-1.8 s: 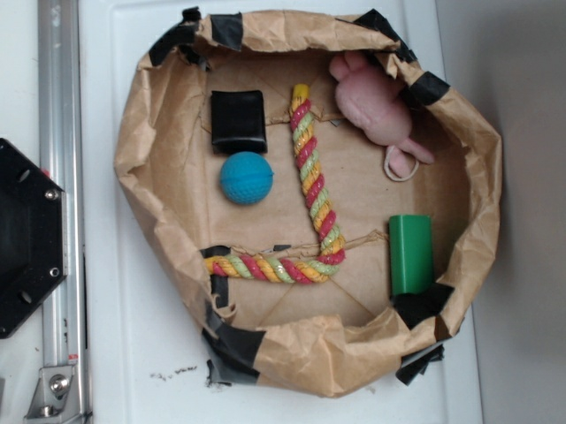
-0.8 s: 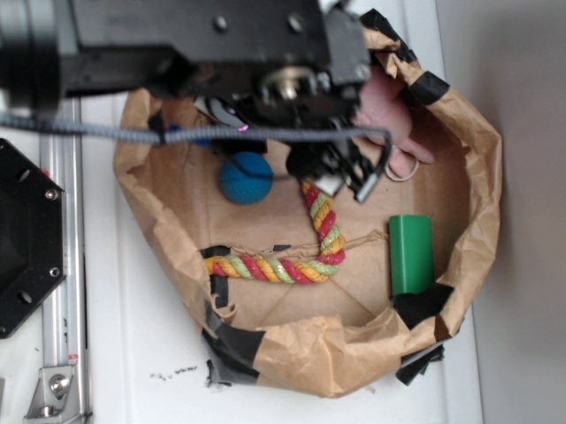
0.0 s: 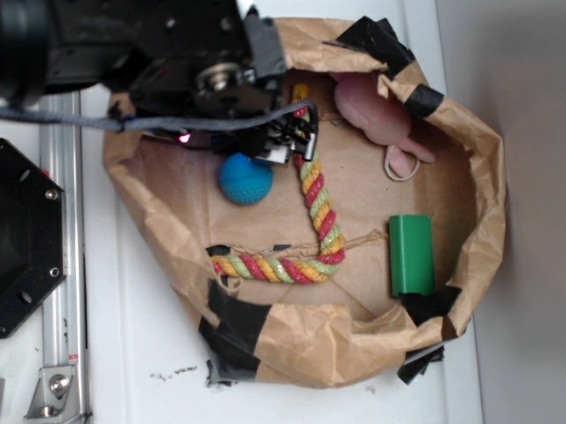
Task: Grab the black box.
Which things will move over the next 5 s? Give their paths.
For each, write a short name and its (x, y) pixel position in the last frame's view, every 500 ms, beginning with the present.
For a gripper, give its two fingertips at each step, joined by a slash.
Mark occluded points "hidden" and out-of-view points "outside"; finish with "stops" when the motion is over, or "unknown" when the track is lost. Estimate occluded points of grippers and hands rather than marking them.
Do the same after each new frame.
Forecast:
blue ball: (246, 178) (247, 176) (248, 173) (239, 171) (240, 167) (249, 162) (241, 160) (224, 158) (217, 165) hidden hidden
multicolored rope: (297, 216) (299, 215) (300, 210) (300, 208) (306, 202) (318, 188) (317, 185) (300, 194) stops
black robot gripper: (248, 146)/(210, 88) (271, 145)/(241, 87) (277, 146)/(251, 87) (266, 154)/(239, 91) (277, 159)/(247, 96) (296, 157)/(265, 97) (285, 154)/(255, 95) (255, 149)/(225, 89) (244, 156)/(214, 94) (238, 178)/(213, 91) (243, 175)/(225, 83)

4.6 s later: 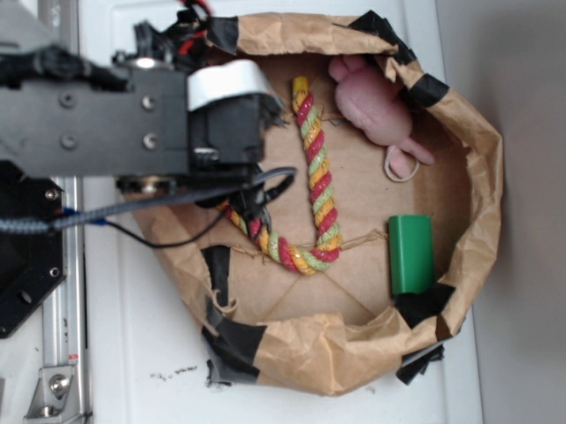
blue ball: hidden hidden (244, 176) (245, 175) (247, 170) (258, 159) (262, 163) (261, 170) (260, 179) stops
brown paper bag: (308, 201) (308, 201) (309, 202) (312, 202) (315, 199) (326, 195) (325, 196) (320, 197) (315, 197) (312, 198) (311, 198)
black robot gripper: (237, 183)/(214, 88) (245, 173)/(227, 82) (250, 164)/(230, 79) (250, 152)/(218, 79) (245, 136)/(213, 67) (256, 124)/(225, 59) (263, 131)/(233, 68) (263, 142)/(234, 77) (262, 156)/(235, 87) (259, 161)/(237, 92) (255, 158)/(237, 89)

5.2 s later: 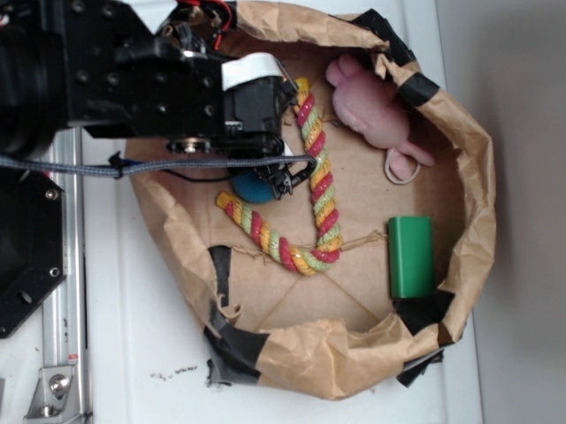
blue ball: (256, 178) (262, 170) (271, 165) (265, 173) (250, 188) (246, 190) (241, 192) (255, 177) (251, 171) hidden hidden
black robot gripper: (254, 156)/(237, 88) (265, 151)/(253, 85) (283, 146)/(272, 81) (275, 153)/(262, 85) (252, 169)/(233, 95) (248, 167)/(227, 92) (243, 166)/(220, 89) (260, 149)/(239, 77) (257, 143)/(241, 72) (264, 172)/(254, 97) (271, 201)/(268, 122)

